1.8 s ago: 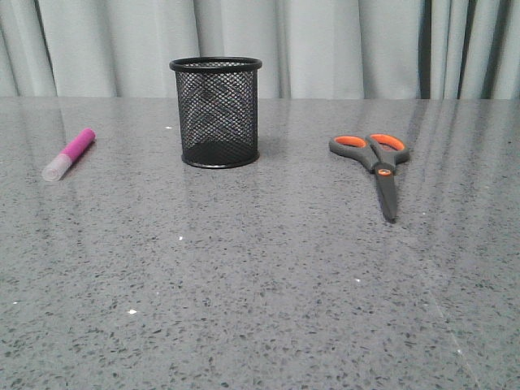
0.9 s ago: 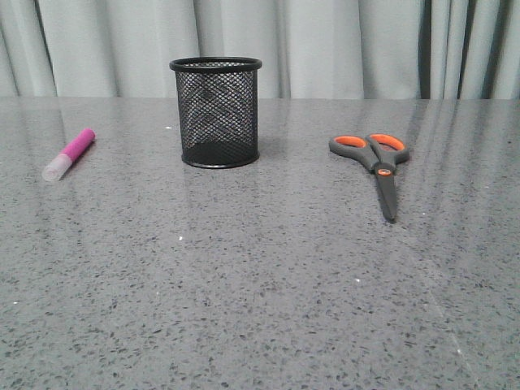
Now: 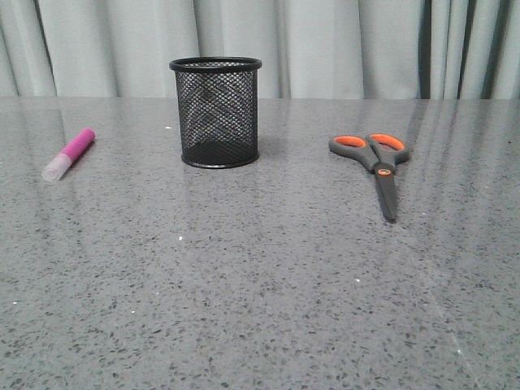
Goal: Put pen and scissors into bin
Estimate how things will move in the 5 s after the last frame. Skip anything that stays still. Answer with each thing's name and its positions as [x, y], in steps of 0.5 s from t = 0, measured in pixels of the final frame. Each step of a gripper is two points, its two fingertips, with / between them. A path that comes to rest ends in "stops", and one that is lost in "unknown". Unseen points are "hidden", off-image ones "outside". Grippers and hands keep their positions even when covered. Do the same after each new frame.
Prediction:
robot's left gripper: outside outside outside outside outside outside outside outside outside/[14, 98] [44, 139]/[81, 139] [58, 169]/[94, 169]

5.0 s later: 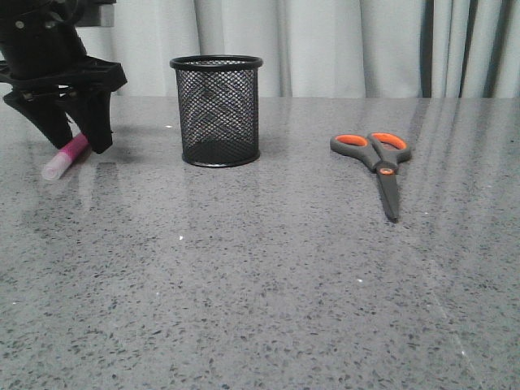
pink pen: [69, 154] [73, 106] [77, 57] [91, 20] [150, 30] [208, 40] [232, 46] [232, 50] [232, 56] [223, 95] [223, 95]
robot's left gripper: [58, 169]/[94, 169] [62, 172]/[98, 172] [73, 173]/[82, 173] outside outside outside [242, 17]/[250, 15] [242, 24]/[249, 23] [242, 33]/[251, 32] [241, 35]/[258, 32] outside

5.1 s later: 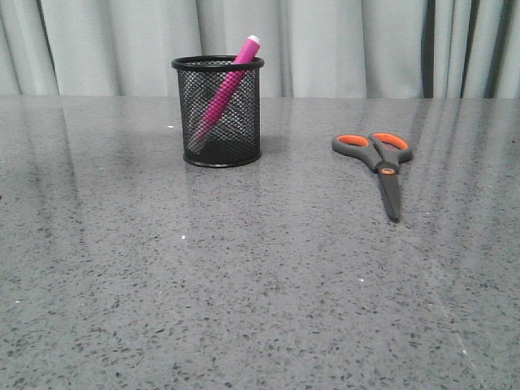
gray and orange scissors: [378, 164] [378, 164] [378, 164] [378, 164] [378, 164] [378, 164] [378, 164] [379, 163] [370, 115] [288, 43] [230, 0]
robot's right gripper: outside outside outside outside [447, 32]/[503, 37] [377, 122]/[424, 121] [365, 156]/[410, 154] [370, 158]/[397, 157] [370, 110]/[393, 109] outside outside

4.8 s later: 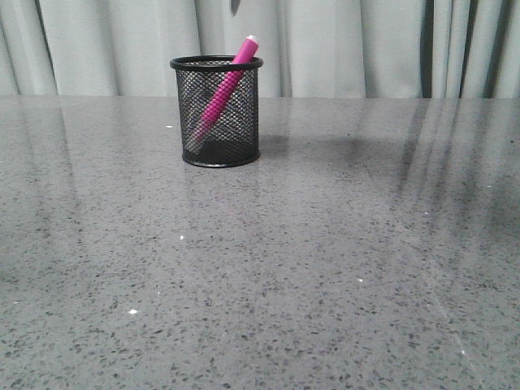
gray and orange scissors: [240, 0] [217, 0] [212, 15] [213, 34] [212, 47] [209, 57] [203, 59] [197, 62] [193, 63] stops
robot's right gripper: outside outside outside [203, 1]/[222, 0] [206, 29]/[224, 27] [206, 39]/[224, 37] [199, 27]/[224, 26] outside outside outside outside

